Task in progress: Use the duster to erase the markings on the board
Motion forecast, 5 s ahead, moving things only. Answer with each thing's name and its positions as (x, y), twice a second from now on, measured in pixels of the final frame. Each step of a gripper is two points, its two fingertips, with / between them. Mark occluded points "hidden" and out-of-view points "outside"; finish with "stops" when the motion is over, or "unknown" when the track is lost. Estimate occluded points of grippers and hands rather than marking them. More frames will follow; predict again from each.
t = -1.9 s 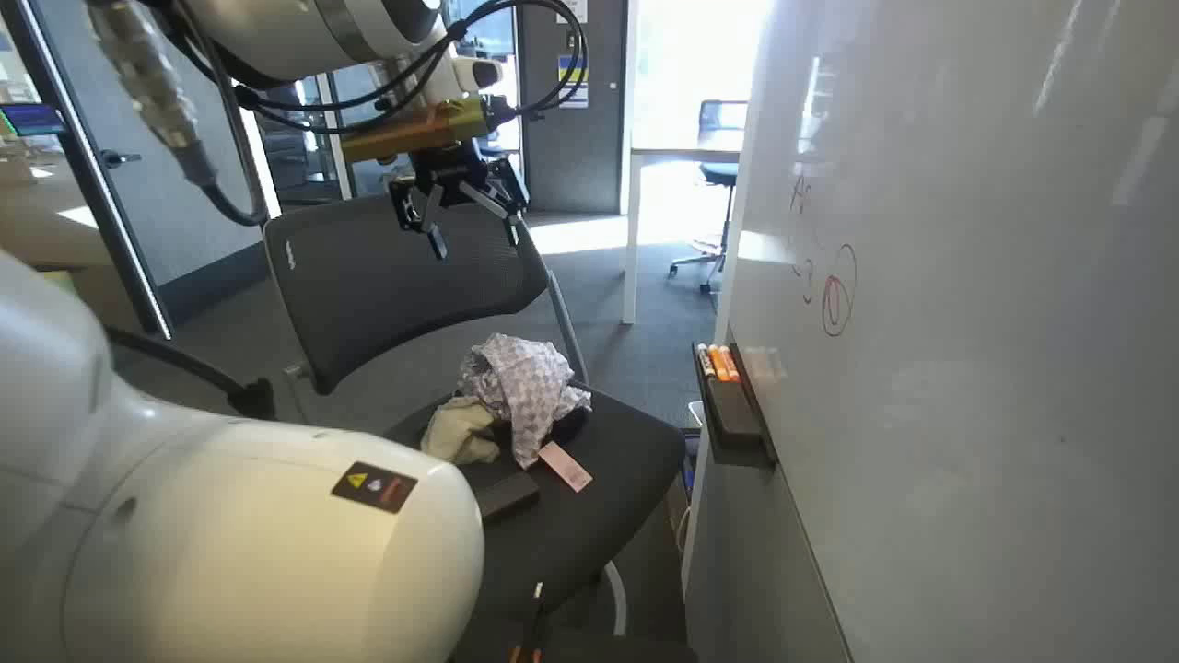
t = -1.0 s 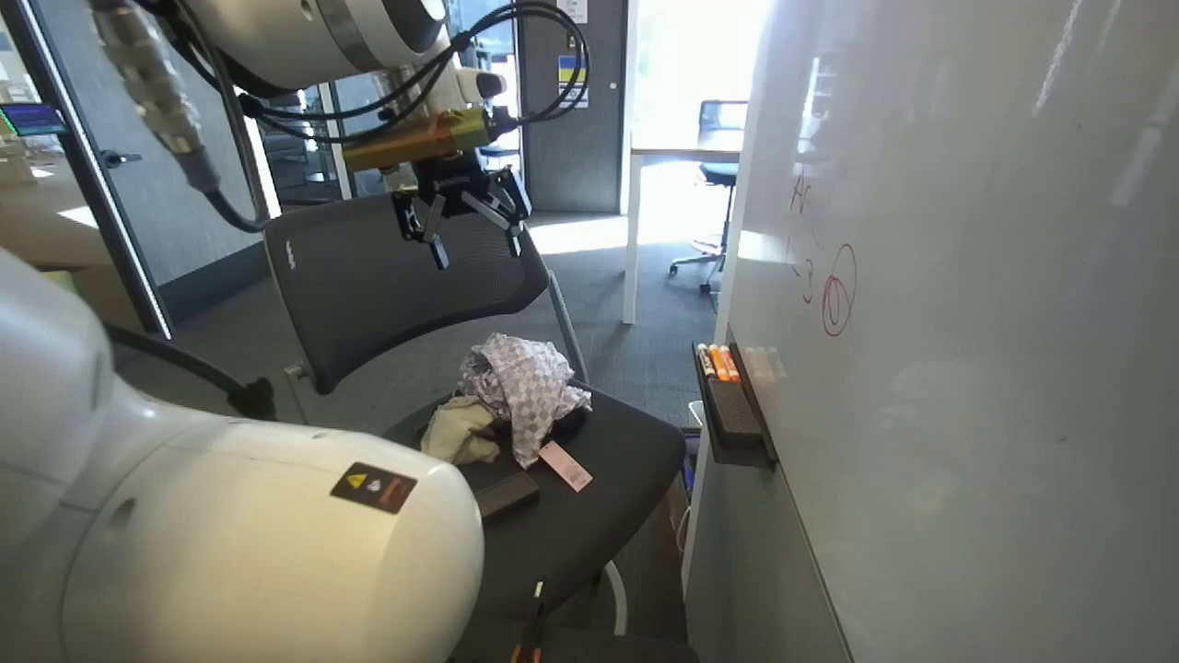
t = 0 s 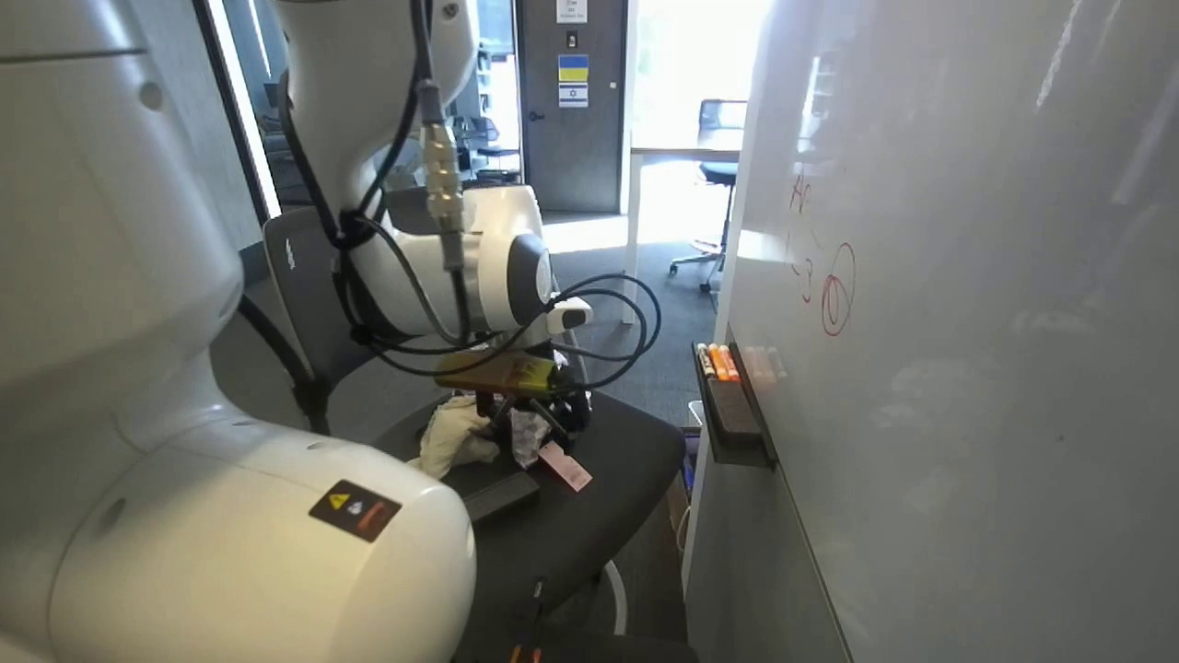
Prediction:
black whiteboard duster: (501, 499) (501, 499) (501, 499) (501, 499) (501, 499) (514, 476) (543, 383) (597, 312) (661, 256) (724, 199) (775, 180)
gripper: (567, 449)/(509, 442) (547, 504)/(495, 491) (520, 501)/(477, 480) (514, 511)/(473, 490) (502, 516)/(476, 503) (513, 491)/(483, 489) (553, 378)/(525, 394) (601, 269)/(580, 297) (670, 189)/(655, 224) (729, 174)/(713, 211) (786, 159)/(768, 198)

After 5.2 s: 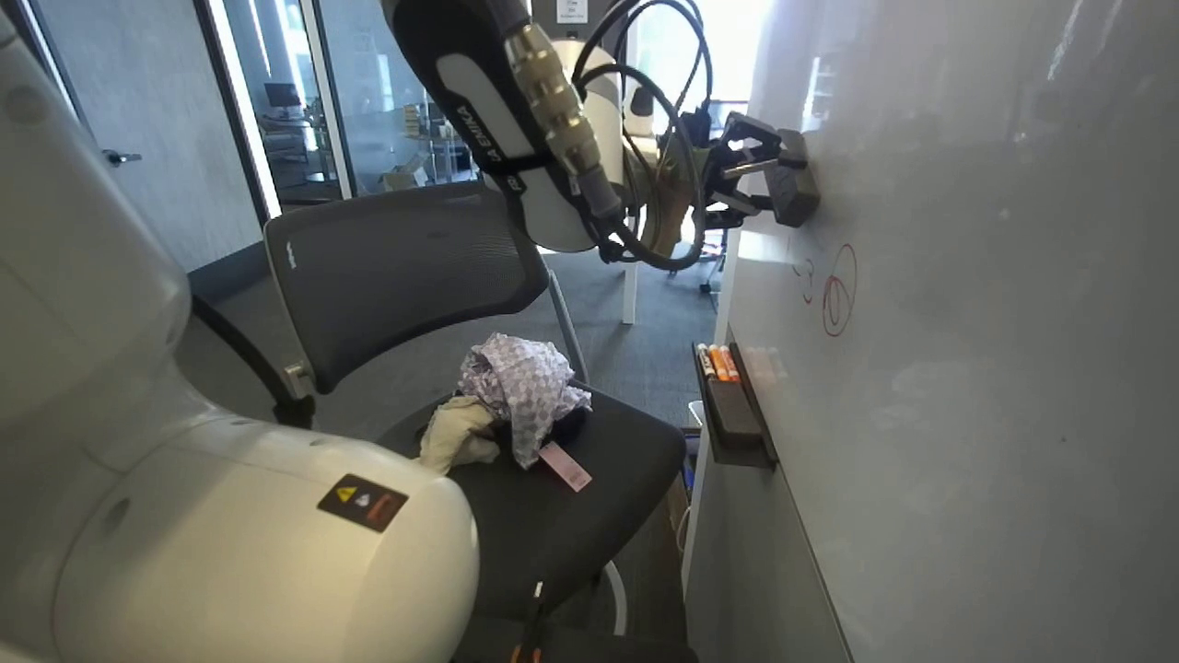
black whiteboard duster: (794, 177) (793, 203) (792, 228) (801, 257) (809, 285) (819, 268) (829, 221) (851, 156) (842, 168) (837, 198) (831, 232)
gripper: (799, 161)/(779, 200) (802, 192)/(782, 229) (799, 215)/(786, 251) (807, 270)/(794, 306) (818, 285)/(803, 320) (834, 284)/(812, 316) (846, 215)/(823, 249) (868, 145)/(845, 184) (857, 153)/(843, 195) (846, 198)/(833, 237) (845, 218)/(831, 256)

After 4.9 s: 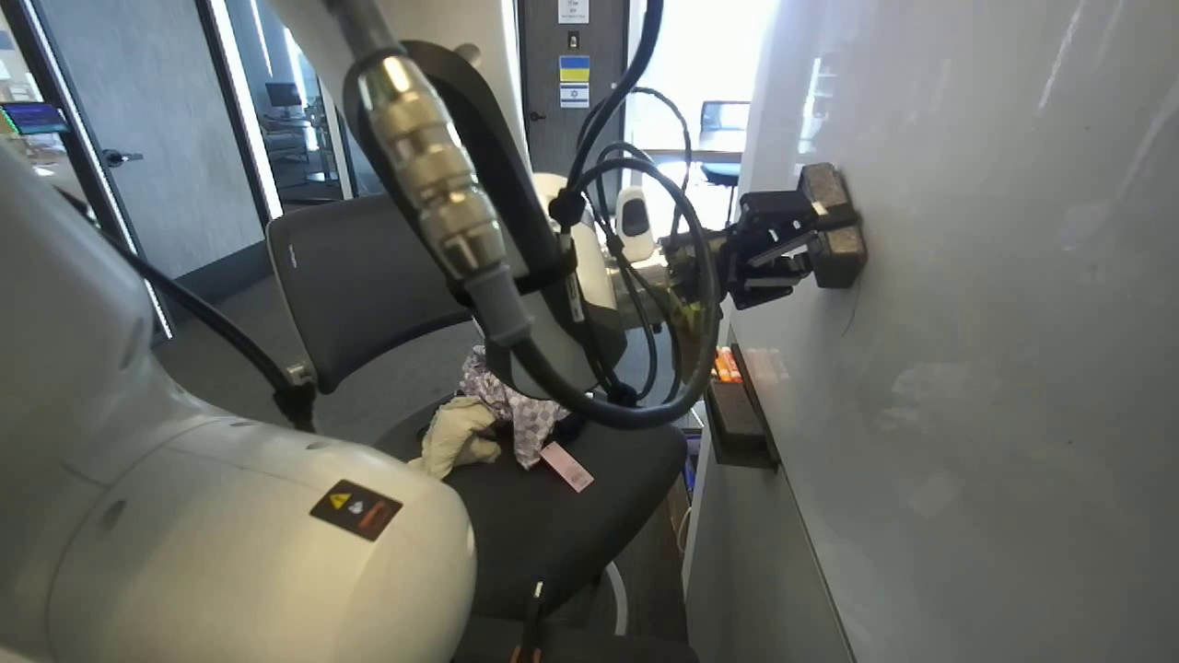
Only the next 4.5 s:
black whiteboard duster: (833, 225) (823, 281) (809, 324) (727, 364) (645, 404) (570, 445) (534, 468) (511, 500) (499, 521) (499, 525)
gripper: (846, 213)/(832, 251) (837, 271)/(821, 307) (822, 315)/(804, 349) (770, 368)/(740, 394) (677, 404)/(642, 422) (598, 465)/(560, 474) (556, 477)/(520, 482) (534, 515)/(498, 514) (522, 524)/(470, 523) (537, 485)/(477, 481)

